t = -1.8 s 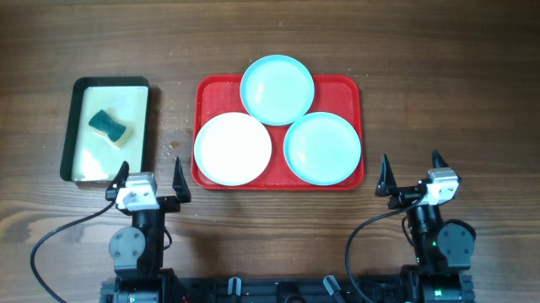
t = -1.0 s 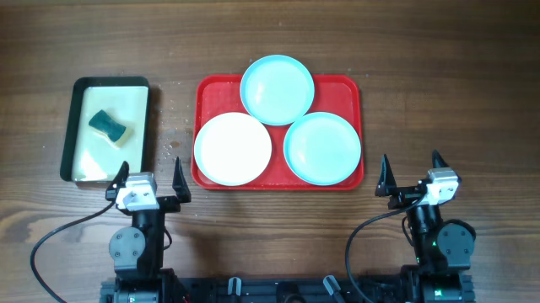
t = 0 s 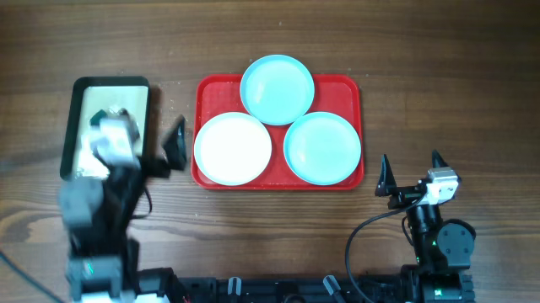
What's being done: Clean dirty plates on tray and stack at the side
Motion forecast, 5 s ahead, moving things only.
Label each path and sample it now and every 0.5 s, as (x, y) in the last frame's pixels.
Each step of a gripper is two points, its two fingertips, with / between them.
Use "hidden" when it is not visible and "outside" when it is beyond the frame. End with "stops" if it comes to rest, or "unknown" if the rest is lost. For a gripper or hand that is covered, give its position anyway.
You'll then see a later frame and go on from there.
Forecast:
green and yellow sponge: (110, 127) (110, 127) (110, 127) (110, 127) (111, 129) (110, 130) (109, 130) (108, 129) (107, 129) (99, 112) (159, 127)
robot's left gripper: (129, 112)/(180, 120) (72, 97)/(109, 73) (79, 148)/(104, 117) (99, 131)/(119, 104) (97, 145)/(120, 117) (118, 144)/(135, 119) (116, 143)/(131, 123) (109, 132)/(109, 132) (84, 105)/(84, 105) (82, 92)/(82, 92) (109, 64)/(109, 64)

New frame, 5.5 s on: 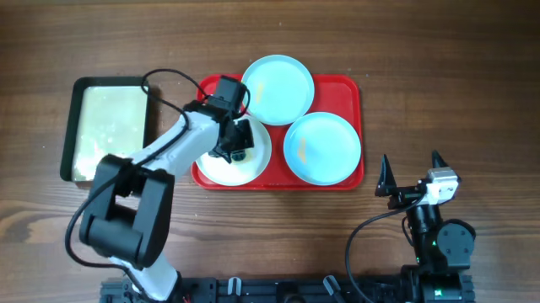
green and yellow sponge: (237, 153) (235, 155) (235, 155) (235, 155) (236, 152) (231, 153) (220, 149) (226, 151) (220, 138) (203, 127) (183, 121)
robot's left gripper: (240, 144)/(240, 144) (236, 148)/(236, 148) (236, 148)/(236, 148) (236, 148)/(236, 148) (235, 147)/(235, 147) (233, 145)/(236, 144) (197, 144)/(197, 144) (241, 147)/(241, 147) (203, 140)/(203, 140) (219, 141)/(220, 141) (166, 105)/(166, 105)
robot's right gripper: (385, 155)/(432, 151) (389, 170)/(449, 148) (323, 60)/(330, 51) (260, 123)/(274, 122) (263, 139)/(271, 138) (266, 141)/(267, 141) (265, 143)/(266, 143) (270, 142)/(271, 142) (269, 140)/(269, 139) (272, 138)/(272, 138) (264, 134)/(264, 134)

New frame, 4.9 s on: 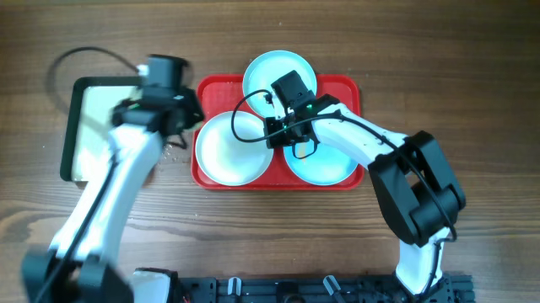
green and yellow sponge: (187, 120) (165, 126) (142, 132) (128, 135) (128, 135) (134, 133) (151, 129) (168, 125) (210, 122) (227, 131) (235, 123)
white plate: (235, 148) (237, 114) (240, 79) (274, 65) (357, 83) (406, 93) stops
light blue plate: (279, 86) (279, 86) (279, 86) (279, 86) (279, 86) (274, 90) (260, 100) (246, 111) (241, 123) stops
robot's left gripper: (191, 114)/(191, 114) (122, 126)/(122, 126) (122, 127)/(122, 127) (122, 127)/(122, 127) (122, 126)/(122, 126) (122, 124)/(122, 124) (122, 124)/(122, 124) (141, 118)/(141, 118) (207, 112)/(208, 112) (247, 126)/(247, 126) (206, 123)/(206, 122)
robot's right gripper: (268, 139)/(268, 139) (281, 72)/(281, 71) (239, 64)/(240, 64) (377, 35)/(377, 35) (426, 79)/(455, 97) (306, 67)/(337, 68) (300, 86)/(312, 85) (264, 110)/(276, 106) (271, 106)/(271, 105) (270, 104)/(271, 104) (266, 107)/(266, 107)

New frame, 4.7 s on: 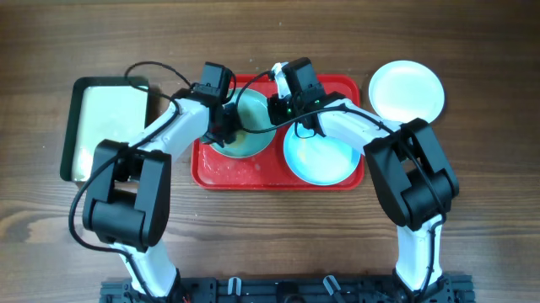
green and yellow sponge: (232, 136) (237, 115) hidden (116, 125) stops
light blue plate: (240, 123) (238, 124) (241, 117) (223, 76) (238, 79) (382, 64) (411, 94) (406, 93) stops
light blue plate: (322, 148) (321, 148) (320, 148) (320, 147) (319, 148) (319, 148) (319, 148) (319, 148) (319, 148) (319, 148) (310, 149)
robot's left gripper: (228, 130)/(228, 130) (231, 110)/(231, 109) (191, 120)/(191, 120) (103, 116)/(103, 115) stops
robot's right gripper: (270, 105)/(270, 105) (268, 106)/(268, 106) (264, 109)/(264, 109) (238, 62)/(239, 61) (232, 64)/(232, 64) (425, 63)/(425, 63) (441, 80)/(464, 91) (315, 114)/(337, 112) (333, 138)/(354, 135) (342, 142)/(362, 138) (340, 139)/(345, 138)

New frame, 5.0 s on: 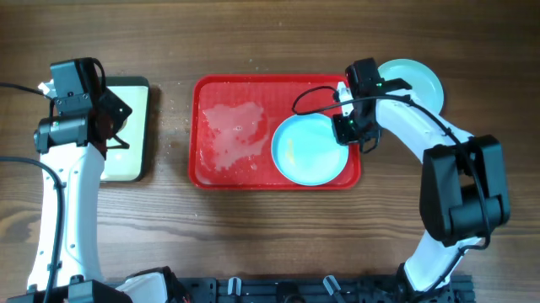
green and yellow sponge: (116, 125) (174, 99) (223, 110) (271, 120) (300, 126) hidden hidden (163, 106) (247, 113) (259, 121) (255, 118)
light blue plate: (310, 149) (292, 134) (292, 133) (291, 131) (292, 131) (295, 132) (275, 116) (268, 114) (275, 124) (271, 121) (270, 120)
robot's left gripper: (105, 113)/(105, 113) (164, 94)/(164, 94) (298, 128)/(298, 128) (255, 111)/(255, 111) (284, 122)/(284, 122) (217, 86)/(217, 86) (79, 123)/(79, 123) (144, 98)/(144, 98) (262, 106)/(262, 106) (252, 103)/(253, 103) (220, 83)/(221, 83)
robot's right gripper: (340, 139)/(345, 138) (326, 127)/(326, 127) (324, 125)/(324, 125) (323, 126)/(323, 126) (326, 127)/(326, 127) (329, 128)/(329, 128) (304, 66)/(304, 66) (323, 80)/(323, 80) (304, 111)/(304, 111) stops

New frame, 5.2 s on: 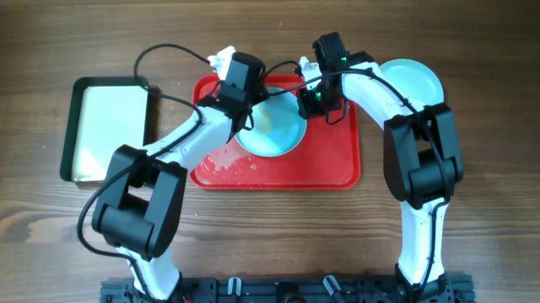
green and yellow sponge: (257, 118) (251, 116) (145, 108) (110, 137) stops
light blue plate: (270, 121) (269, 122) (280, 111) (278, 90) (277, 58) (327, 64) (378, 70) (407, 79) (406, 90) stops
robot's left gripper: (251, 83)/(252, 83) (218, 96)/(218, 96) (133, 96)/(134, 96) (95, 127)/(119, 100) (81, 110)/(109, 77) stops
robot's right gripper: (302, 114)/(302, 114) (301, 114)/(301, 114) (303, 82)/(303, 82) (301, 60)/(301, 60) (260, 34)/(260, 34) (273, 60)/(273, 60) (402, 50)/(403, 50) (441, 91)/(442, 91) (435, 86)/(458, 97) (441, 78)/(466, 92) (338, 132)/(382, 125)

